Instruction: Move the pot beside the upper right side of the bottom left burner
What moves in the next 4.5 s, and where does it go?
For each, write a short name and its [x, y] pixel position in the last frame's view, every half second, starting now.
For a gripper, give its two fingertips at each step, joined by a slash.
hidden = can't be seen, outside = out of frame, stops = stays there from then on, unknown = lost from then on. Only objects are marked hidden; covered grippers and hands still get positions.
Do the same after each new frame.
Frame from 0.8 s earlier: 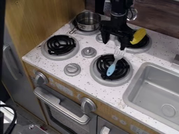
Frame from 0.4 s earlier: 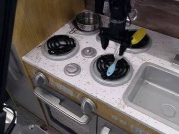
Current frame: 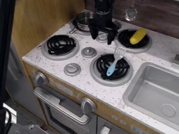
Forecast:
small steel pot: [88, 22] [88, 22] [87, 22] [84, 24] [81, 25] [80, 27] [78, 29] [66, 33] [61, 35] [65, 34]
black robot gripper: [94, 39]/[109, 44] [92, 29]/[105, 34] [91, 24]/[101, 28] [90, 27]/[97, 30] [90, 30]/[93, 32] [89, 31]/[92, 33] [86, 29]/[89, 30] [74, 37]/[77, 39] [68, 41]/[71, 43] [72, 36]/[75, 38]

